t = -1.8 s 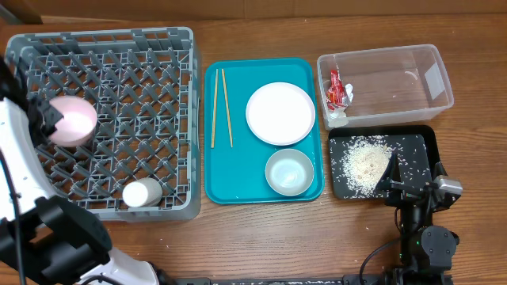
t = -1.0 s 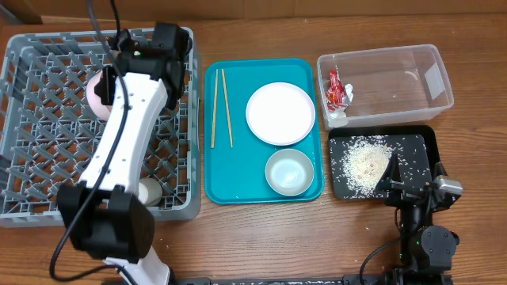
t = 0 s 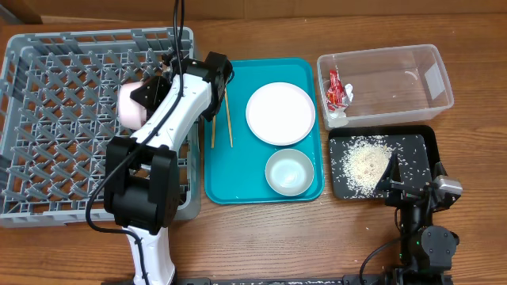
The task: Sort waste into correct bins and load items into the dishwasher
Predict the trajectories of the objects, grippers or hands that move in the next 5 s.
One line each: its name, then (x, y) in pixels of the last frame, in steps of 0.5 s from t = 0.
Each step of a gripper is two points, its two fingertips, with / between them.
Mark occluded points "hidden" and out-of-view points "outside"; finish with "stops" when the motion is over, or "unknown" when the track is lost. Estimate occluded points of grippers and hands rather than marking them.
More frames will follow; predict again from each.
pink bowl: (135, 105) (146, 111) (155, 116) (155, 116) (155, 116) (155, 116) (155, 116) (155, 116) (155, 116) hidden hidden
wooden chopstick: (227, 108) (227, 108) (227, 108) (223, 108) (208, 109) (192, 110) (179, 110) hidden (177, 110) stops
wooden chopstick: (214, 108) (214, 108) (214, 108) (214, 109) (214, 114) (214, 118) (214, 122) (214, 122) (214, 122) (209, 109) (194, 104)
robot's left gripper: (131, 97)/(136, 99) (156, 90)/(196, 96) (213, 108)/(237, 103) (226, 125)/(232, 124) (218, 113)/(218, 113) (178, 109)/(178, 109) (179, 118)/(196, 117) (204, 106)/(219, 106) (209, 122)/(220, 122) (216, 130)/(217, 130) (184, 99)/(186, 99)

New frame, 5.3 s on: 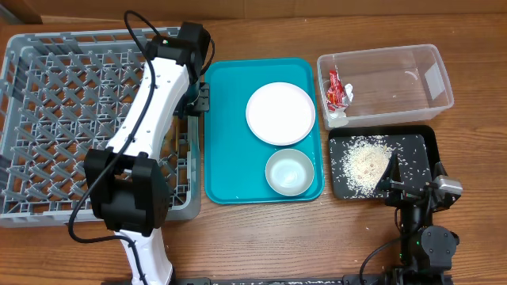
pale grey bowl: (289, 172) (289, 172) (289, 172) (289, 172) (280, 173) (224, 169) (128, 132) (78, 120) (95, 118) (110, 112) hidden
robot's left gripper: (181, 114)/(191, 114) (200, 101)/(222, 102) (234, 120)/(251, 123) (249, 161)/(265, 166) (261, 176)/(263, 177) (193, 155)/(193, 155) (80, 160)/(80, 160) (66, 126)/(66, 126) (88, 121)/(89, 121) (98, 135)/(103, 136) (76, 136)/(114, 132)

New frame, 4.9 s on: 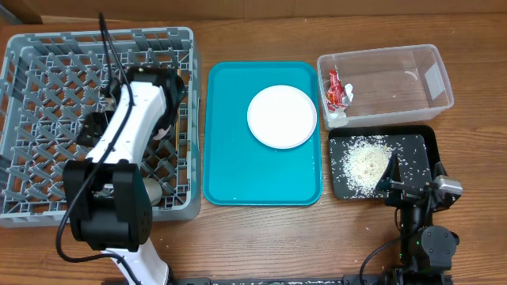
white plate: (282, 116) (282, 116) (282, 116) (282, 116) (264, 133) (264, 133) (264, 133) (264, 134) (254, 133) stops
robot's left gripper: (78, 142)/(112, 142) (111, 104)/(153, 91) (226, 88)/(256, 88) (246, 130)/(264, 129) (218, 144)/(232, 145) (298, 143)/(314, 150) (290, 146)/(303, 152) (265, 148)/(283, 151) (224, 146)/(243, 146) (254, 140)/(276, 146) (273, 141)/(291, 146)

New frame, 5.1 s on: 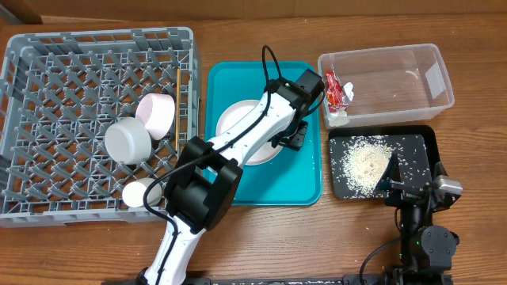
white plate: (250, 132) (249, 135) (239, 110) (216, 84) (189, 89) (190, 100) (184, 110) stops
robot's left gripper: (274, 139)/(292, 145) (278, 149)/(283, 151) (278, 143)/(278, 143) (214, 73)/(214, 73) (193, 82)/(194, 82) (197, 93)/(197, 93) (183, 101)/(187, 99) (182, 103)/(202, 100) (263, 134)/(301, 171) (251, 89)/(292, 116) (200, 137)/(241, 164)

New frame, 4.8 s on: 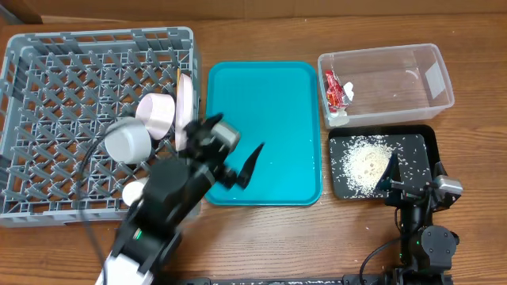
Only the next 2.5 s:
robot's left gripper: (221, 117)/(260, 145) (189, 157)/(230, 181) (172, 162)/(214, 177) (163, 164)/(205, 175) stops

